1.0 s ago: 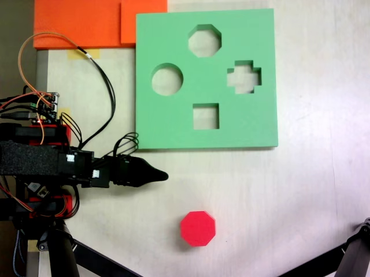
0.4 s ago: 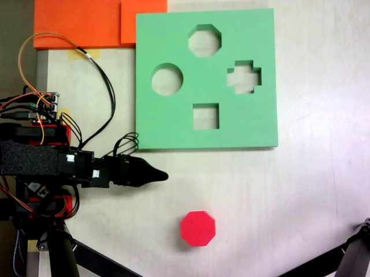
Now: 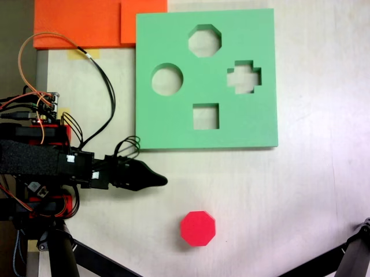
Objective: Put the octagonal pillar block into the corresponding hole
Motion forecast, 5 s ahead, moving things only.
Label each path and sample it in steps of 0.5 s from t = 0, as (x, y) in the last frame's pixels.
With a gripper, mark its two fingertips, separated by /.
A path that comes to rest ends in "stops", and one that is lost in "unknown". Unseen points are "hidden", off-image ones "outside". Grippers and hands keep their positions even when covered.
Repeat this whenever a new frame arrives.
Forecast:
red octagonal block: (198, 229) (198, 229) (198, 229) (198, 229) (198, 229) (198, 229) (198, 229) (196, 221) (195, 213) (183, 132) (176, 90)
black robot gripper: (166, 180)/(167, 182) (150, 173)/(145, 202) (139, 178)/(136, 208) (161, 195)/(157, 240) (189, 213)/(186, 259) (193, 212)/(191, 253) (197, 212)/(195, 248) (193, 203)/(188, 239) (190, 194)/(182, 230) (170, 114)/(168, 151) (163, 72)/(162, 108)

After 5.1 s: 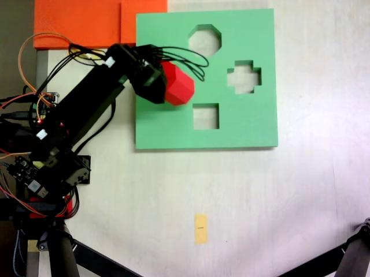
red octagonal block: (175, 83) (192, 53) (200, 39) (204, 38) stops
black robot gripper: (162, 65)/(161, 101) (180, 36)/(177, 71) (187, 23)/(183, 57) (192, 22)/(187, 54) (193, 22)/(188, 55) (195, 21)/(191, 55) (201, 21)/(196, 56) (193, 39)/(195, 84) (180, 115)/(193, 149) (184, 167)/(189, 185) (169, 170)/(170, 171)

